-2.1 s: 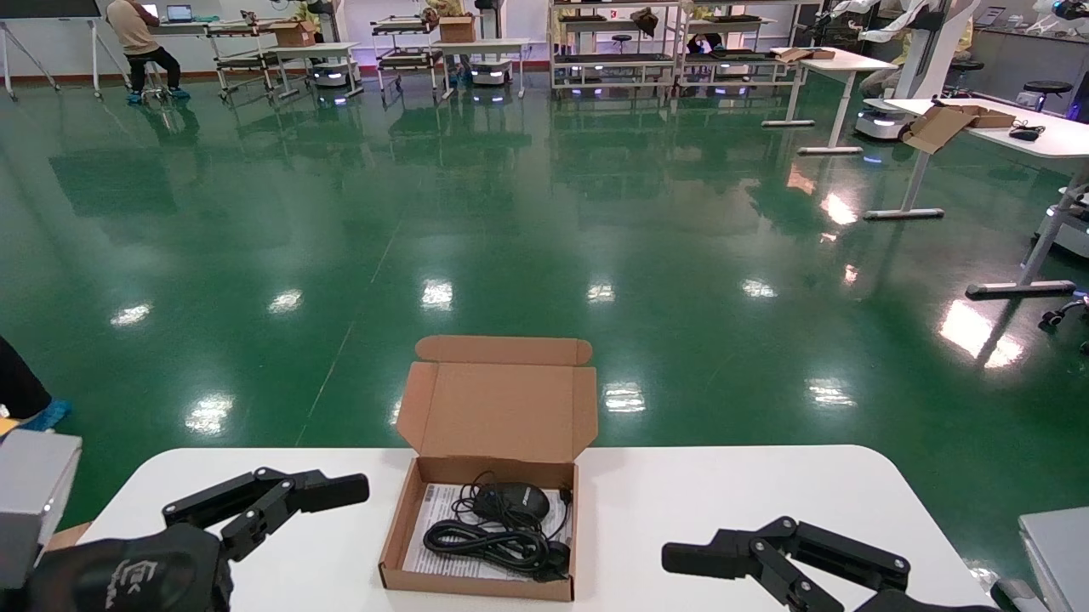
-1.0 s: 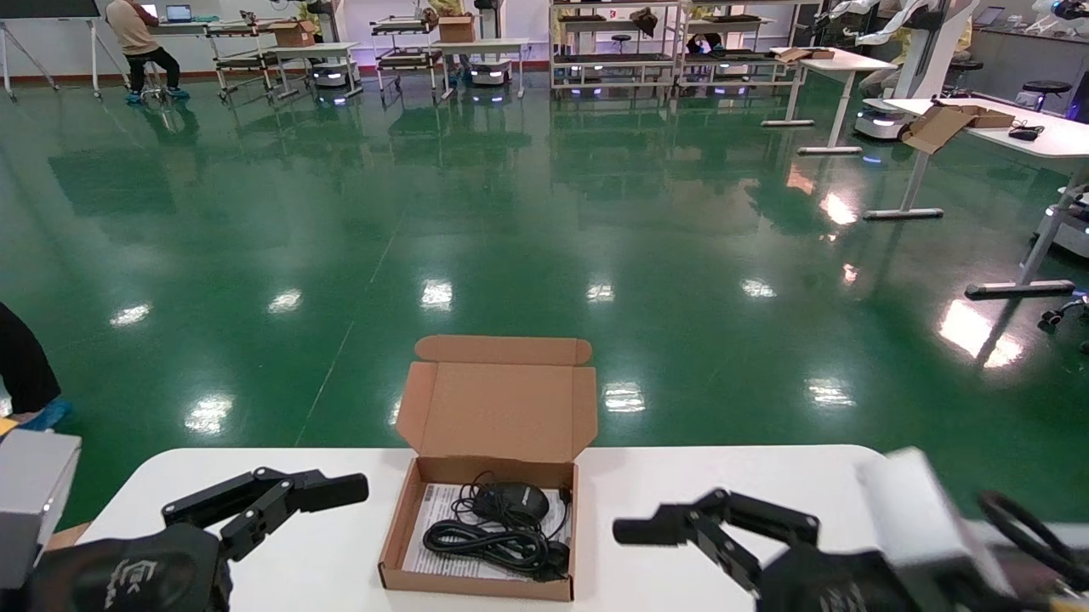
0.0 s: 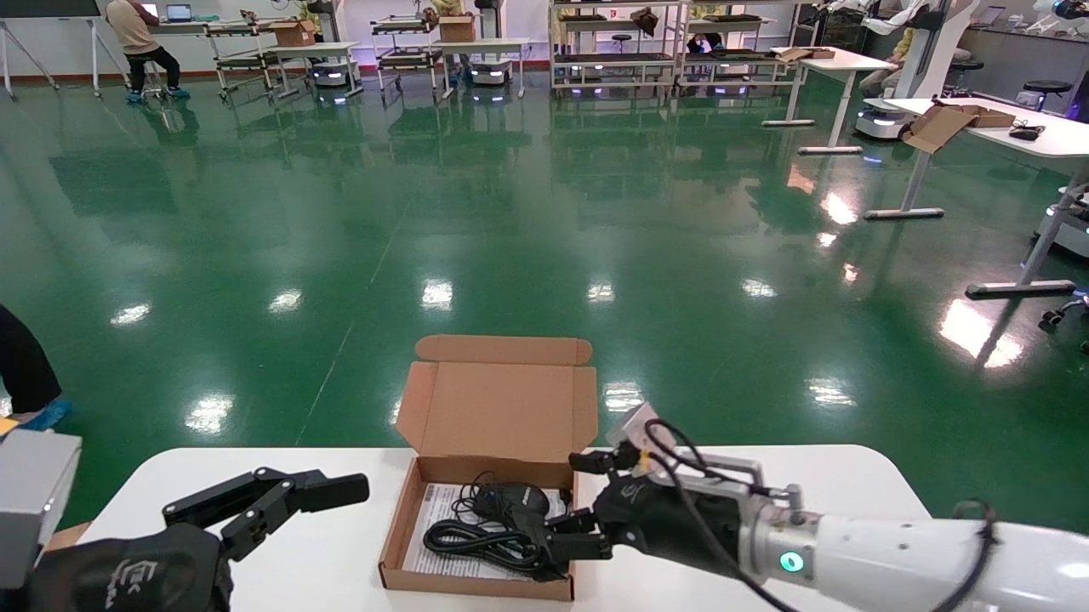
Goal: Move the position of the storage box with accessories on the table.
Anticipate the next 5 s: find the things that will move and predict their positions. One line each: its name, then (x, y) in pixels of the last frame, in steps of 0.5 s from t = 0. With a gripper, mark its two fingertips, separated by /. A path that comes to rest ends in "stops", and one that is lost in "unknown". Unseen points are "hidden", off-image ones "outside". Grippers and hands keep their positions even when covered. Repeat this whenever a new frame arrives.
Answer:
open cardboard box with accessories: (492, 468) (492, 468) (492, 468) (492, 468) (492, 468) (492, 468) (485, 466) (442, 500) (479, 400) (516, 300) (614, 286)
robot's right gripper: (520, 523)/(561, 471) (539, 535)/(583, 495) (546, 555)/(592, 518) (551, 562)/(599, 530) (548, 552)/(597, 526) (548, 549)/(589, 528) (554, 546)/(573, 536) (560, 546)/(565, 544) (578, 493)/(581, 491) (630, 338)/(633, 337) (768, 292)/(771, 291)

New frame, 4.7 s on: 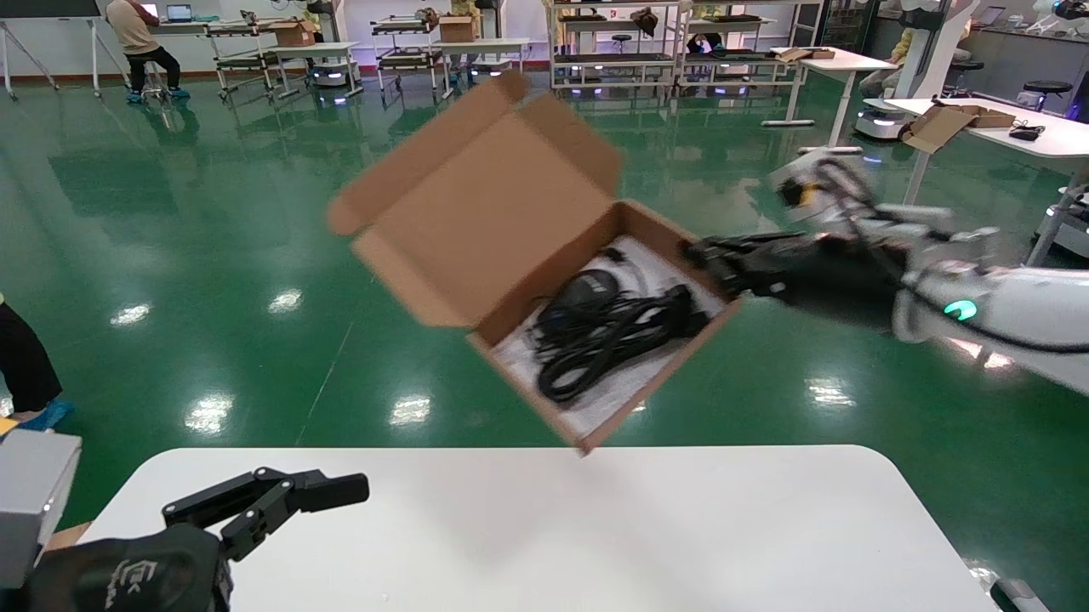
open cardboard box with accessories: (531, 260) (669, 303) (807, 347) (835, 385) (830, 428) (826, 448) (826, 452) (817, 449) (816, 446) (826, 454) (827, 468)
robot's right gripper: (679, 295)/(681, 294) (823, 309)/(826, 307) (922, 350)/(925, 349) (966, 402)/(970, 401) (948, 461)/(952, 460) (946, 492)/(950, 492) (938, 501)/(941, 500) (934, 488)/(937, 487) (940, 485)/(944, 484) (947, 498)/(950, 498) (949, 519)/(957, 517)

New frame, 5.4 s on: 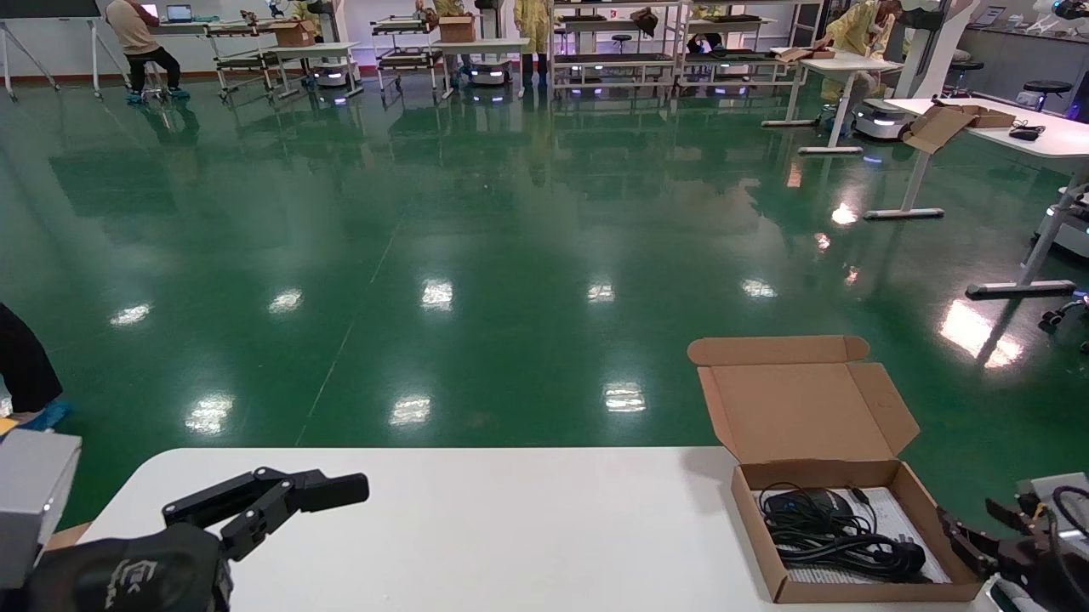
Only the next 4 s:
robot's right gripper: (957, 508)/(982, 503) (998, 412)/(1061, 407) (988, 376)/(1069, 370) (907, 329)/(977, 314) (818, 323)/(873, 291) (734, 421)/(769, 352) outside/(690, 566) outside outside

